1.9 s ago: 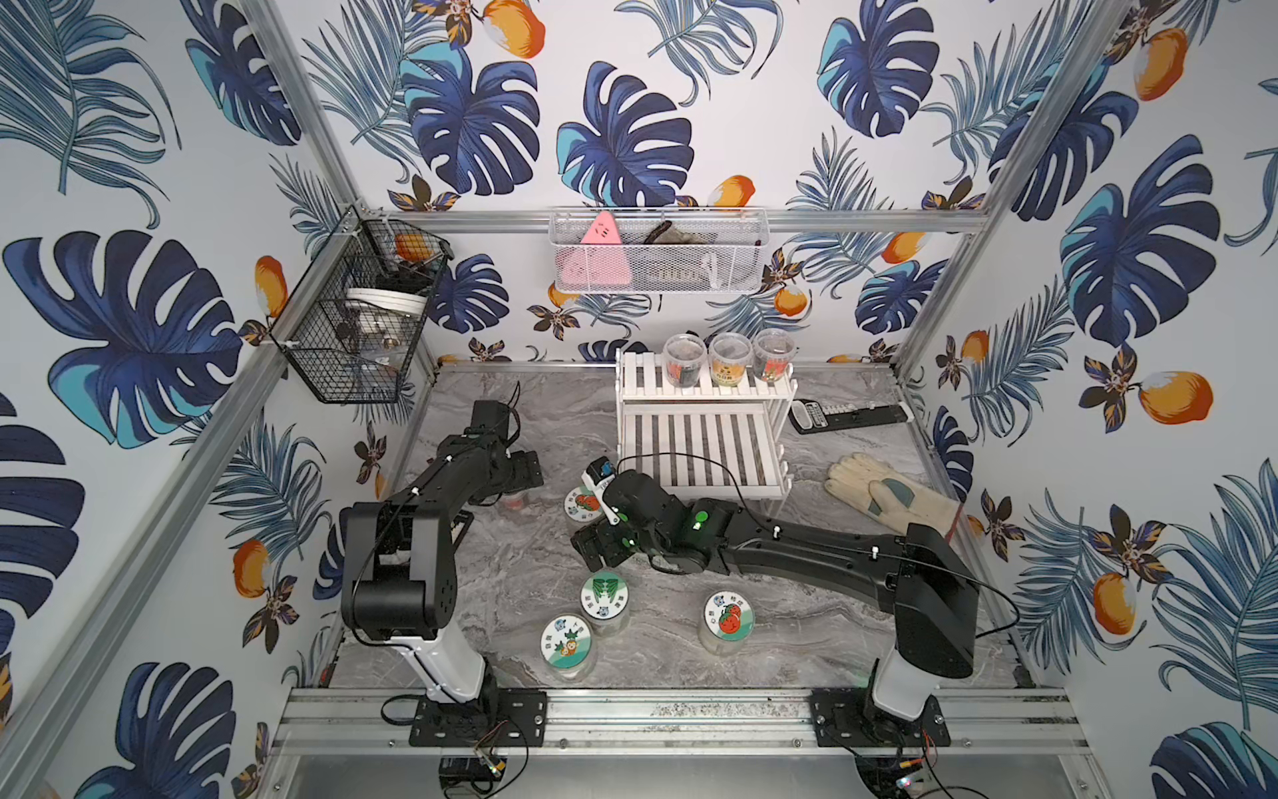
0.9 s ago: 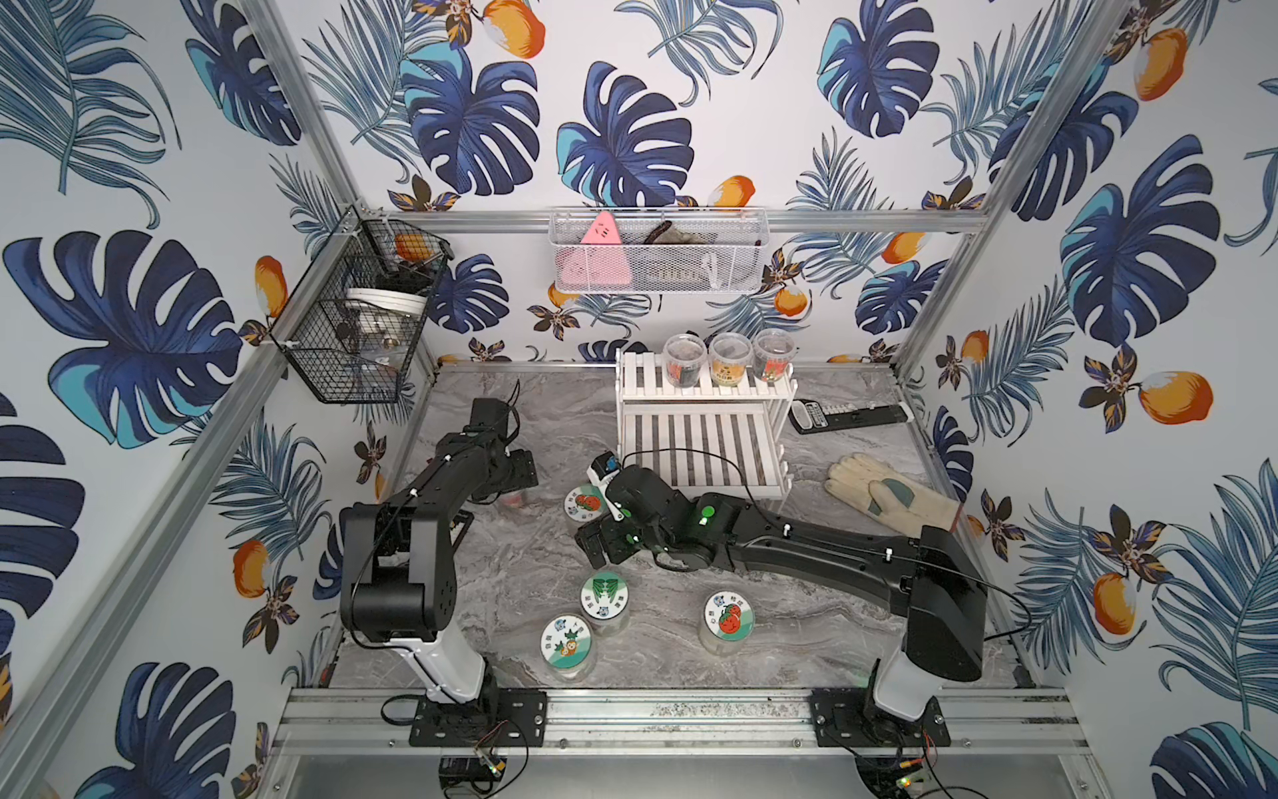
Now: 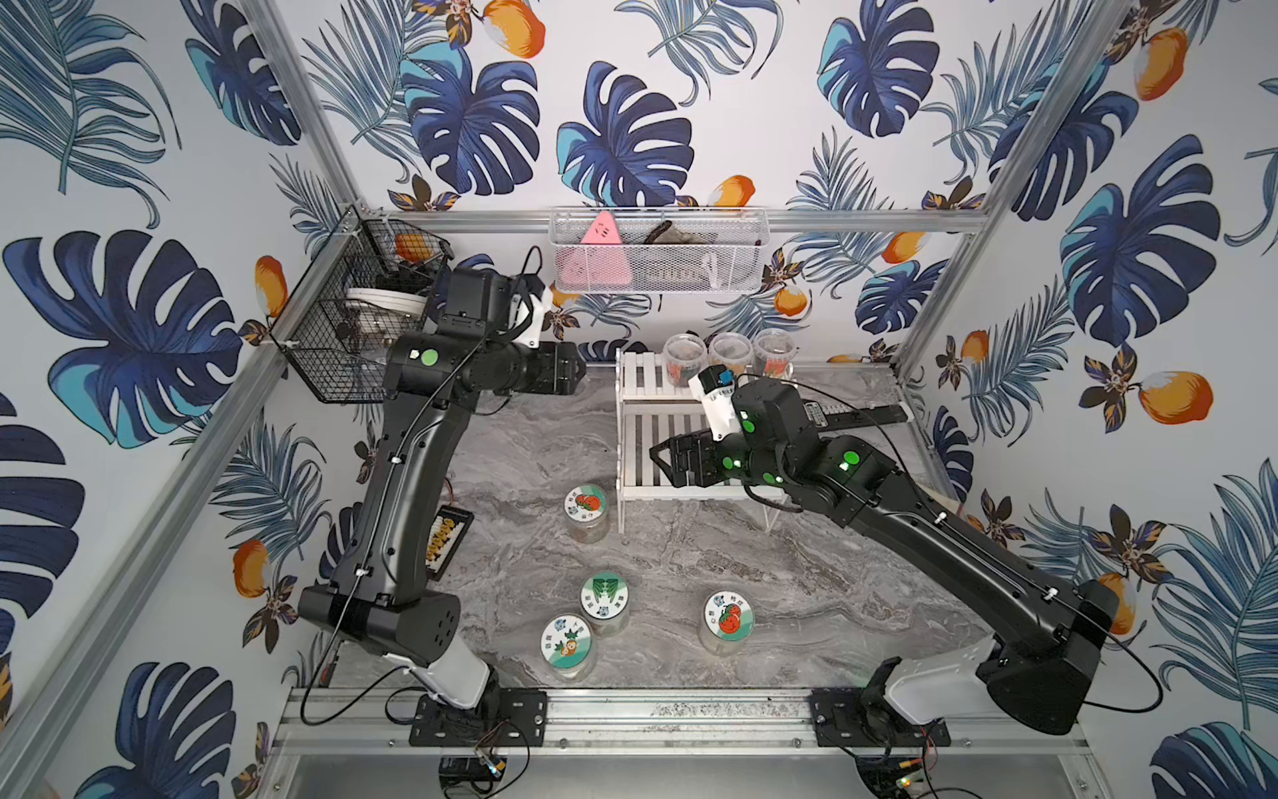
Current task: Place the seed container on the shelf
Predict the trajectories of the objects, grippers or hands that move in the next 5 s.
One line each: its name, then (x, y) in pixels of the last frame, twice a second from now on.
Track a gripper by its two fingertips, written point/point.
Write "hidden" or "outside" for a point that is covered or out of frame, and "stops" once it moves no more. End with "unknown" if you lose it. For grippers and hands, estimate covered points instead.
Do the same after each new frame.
robot's left gripper: (542, 367)/(584, 369) (599, 352)/(641, 360) (609, 356)/(650, 363) (614, 354)/(654, 360) (616, 350)/(656, 356) (613, 350)/(657, 356) (613, 351)/(657, 357) (619, 349)/(664, 356) (610, 342)/(658, 350) (603, 380)/(647, 389) (618, 492)/(658, 509)
robot's right gripper: (651, 453)/(698, 440) (676, 432)/(721, 426) (676, 420)/(719, 418) (675, 421)/(719, 420) (675, 424)/(718, 423) (674, 424)/(717, 423) (672, 426)/(714, 425) (672, 426)/(714, 425) (675, 429)/(718, 427) (716, 490)/(761, 486) (732, 539)/(778, 543)

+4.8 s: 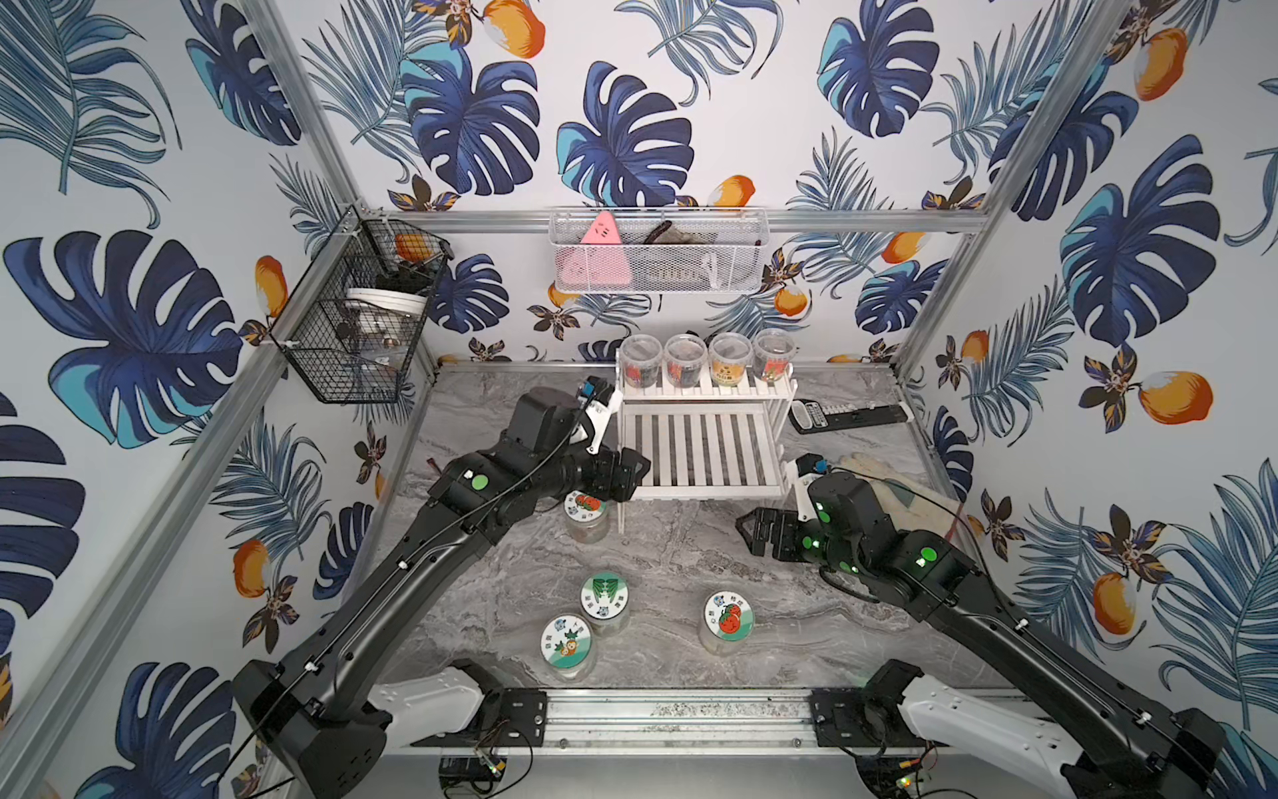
seed jar with tomato lid: (727, 621) (727, 621) (727, 621) (727, 621) (729, 626) (732, 633) (723, 613) (689, 527) (674, 514) (667, 505) (669, 493)
robot's left gripper: (609, 451)/(650, 465) (615, 535)/(656, 555) (653, 597)/(692, 633) (644, 591)/(683, 628) (675, 598)/(713, 644) (709, 606)/(744, 660) (707, 601)/(737, 641) (660, 513)/(699, 541) (641, 499)/(680, 525) stops
robot's right gripper: (738, 523)/(785, 527) (723, 576)/(760, 577) (716, 625)/(769, 612) (694, 621)/(735, 607) (709, 591)/(750, 585) (761, 578)/(813, 594) (764, 575)/(815, 590) (715, 548)/(749, 532) (672, 549)/(691, 504) (652, 542)/(668, 498) (653, 531)/(671, 496)

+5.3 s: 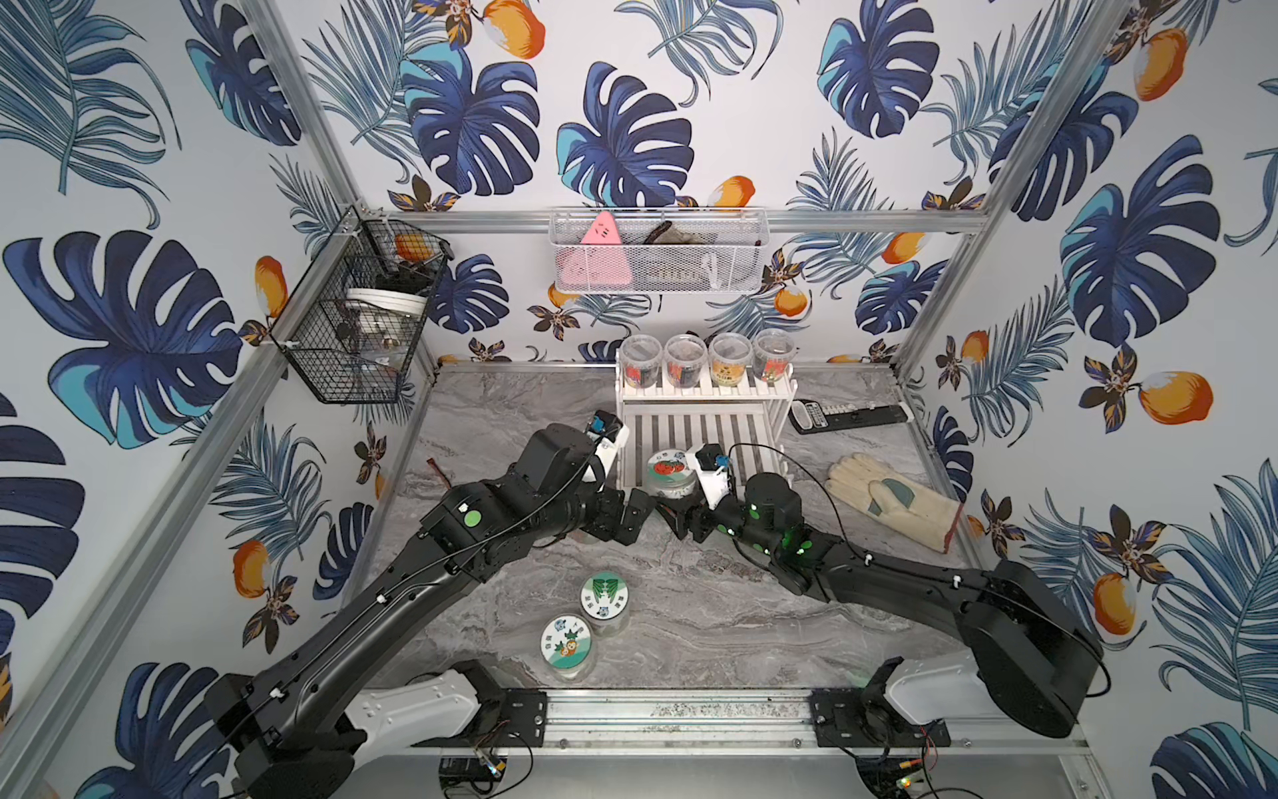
seed jar with tomato lid: (669, 477) (655, 451) (653, 453) (653, 450) (649, 439) (649, 427) stops
robot's left gripper: (601, 482)/(654, 505) (560, 496)/(616, 503) (557, 500)/(612, 506) (563, 500)/(618, 507) (564, 501)/(618, 508) (561, 503)/(616, 508) (559, 505)/(614, 509) (558, 508)/(613, 513) (560, 515)/(614, 521) (552, 562)/(607, 568) (577, 579)/(629, 604)
robot's right gripper: (651, 499)/(679, 473) (636, 469)/(669, 449) (634, 465)/(676, 442) (652, 489)/(685, 472) (649, 471)/(674, 462) (645, 451)/(672, 445) (644, 442)/(669, 437) (641, 439)/(667, 434) (645, 447)/(676, 438) (670, 496)/(701, 480) (695, 553)/(727, 538)

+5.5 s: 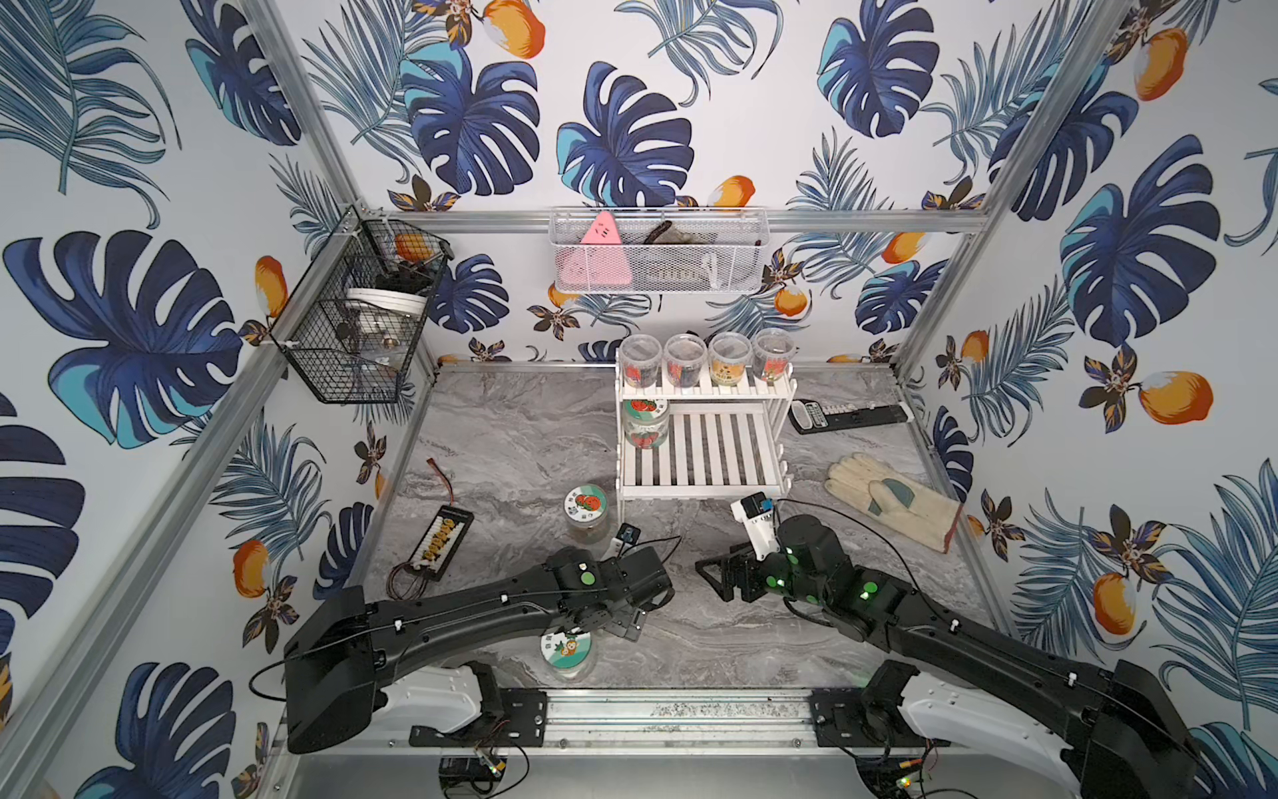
seed jar with green leaf lid: hidden hidden hidden (669, 557) (669, 555) (669, 552) (671, 528) (672, 503) (692, 466) (705, 452) (713, 448)
robot's left gripper: (580, 588)/(632, 612) (587, 590)/(634, 611) (622, 556)/(668, 579) (632, 527)/(677, 552) (631, 530)/(676, 556) (633, 530)/(678, 557) (633, 524)/(684, 553) (618, 507)/(673, 531) (590, 504)/(647, 521) (604, 518)/(658, 530) (621, 527)/(673, 537)
robot's right gripper: (697, 567)/(730, 552) (695, 572)/(728, 557) (698, 579)/(728, 555) (667, 587)/(687, 539) (653, 579)/(673, 530) (646, 577)/(662, 532) (650, 570)/(667, 531) (657, 542)/(682, 511) (672, 490)/(707, 470) (689, 464)/(730, 453) (693, 466)/(740, 457)

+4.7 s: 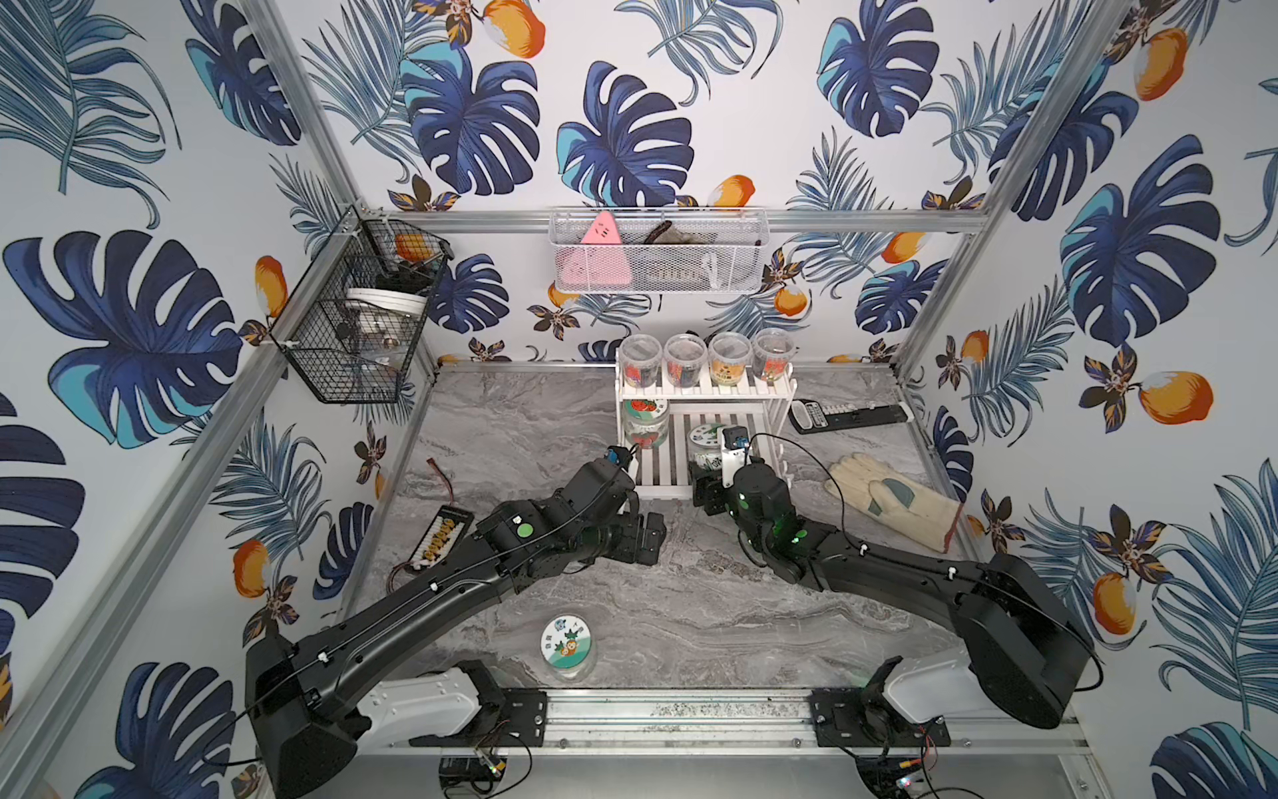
seed jar with green leaf lid: (709, 447) (715, 449) (721, 449) (729, 440) (730, 425) stops
robot's left gripper: (611, 522)/(665, 533) (623, 527)/(675, 537) (621, 528)/(673, 539) (624, 530)/(676, 540) (624, 531)/(675, 542) (622, 532)/(673, 543) (622, 533)/(674, 543) (622, 533)/(674, 543) (620, 533)/(671, 543) (612, 534)/(664, 545) (556, 522)/(611, 526)
robot's right gripper: (692, 464)/(732, 455) (692, 464)/(741, 454) (704, 469)/(750, 463) (717, 455)/(757, 455) (716, 446)/(751, 447) (717, 431)/(752, 434) (722, 426)/(757, 428) (723, 426)/(758, 428) (722, 425)/(757, 426) (722, 419)/(763, 421) (723, 463)/(765, 460)

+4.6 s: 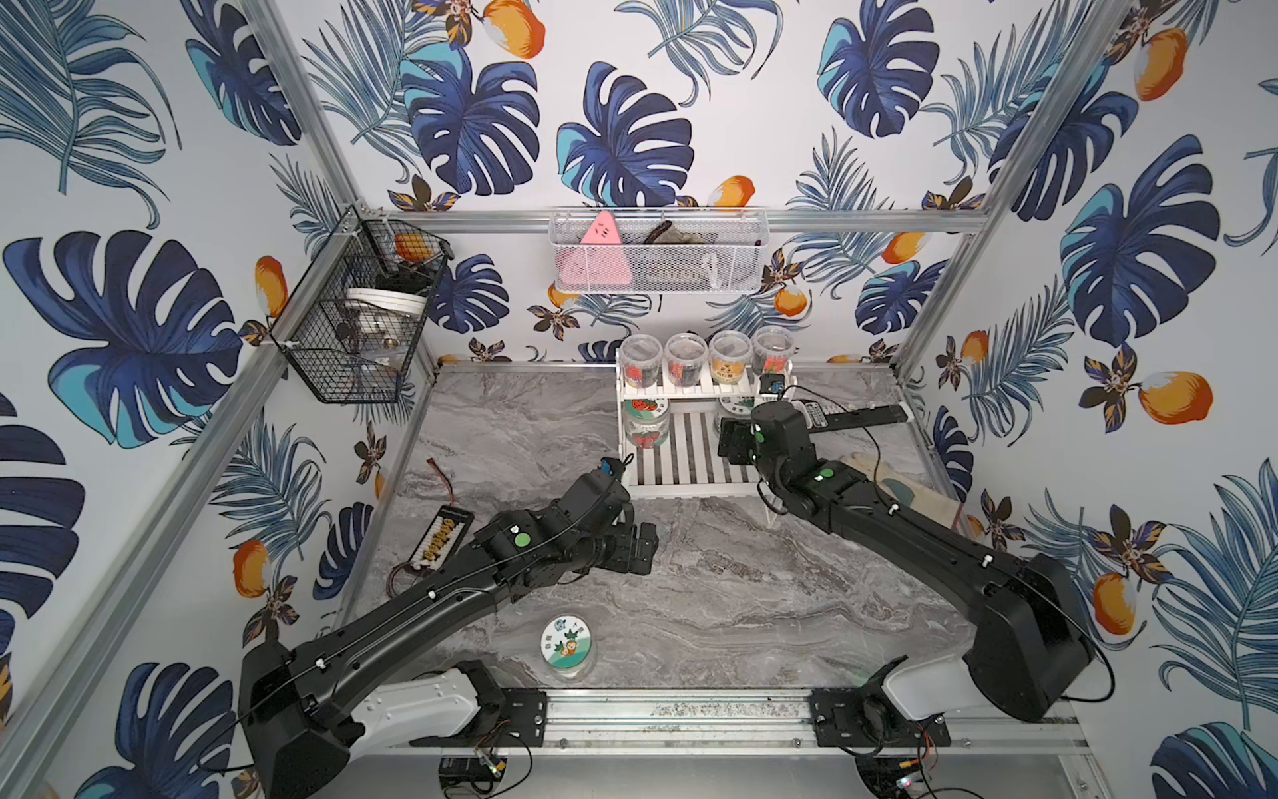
seed jar with red and green lid: hidden hidden hidden (587, 515) (584, 530) hidden hidden (665, 605) (665, 605) hidden hidden
robot's left gripper: (604, 533)/(657, 544) (547, 519)/(602, 520) (557, 506)/(607, 502) (563, 508)/(611, 507) (557, 513)/(601, 515) (599, 571)/(646, 587) (633, 584)/(680, 601) (632, 582)/(684, 603) (629, 584)/(680, 607) (627, 562)/(677, 576) (625, 558)/(677, 566)
robot's right gripper: (723, 421)/(766, 423) (721, 473)/(760, 468) (711, 505)/(746, 500) (709, 513)/(744, 508) (707, 523)/(740, 519) (714, 547)/(751, 542) (724, 561)/(764, 560) (722, 572)/(758, 567) (719, 575)/(752, 569) (712, 580)/(739, 563) (676, 606)/(696, 555)

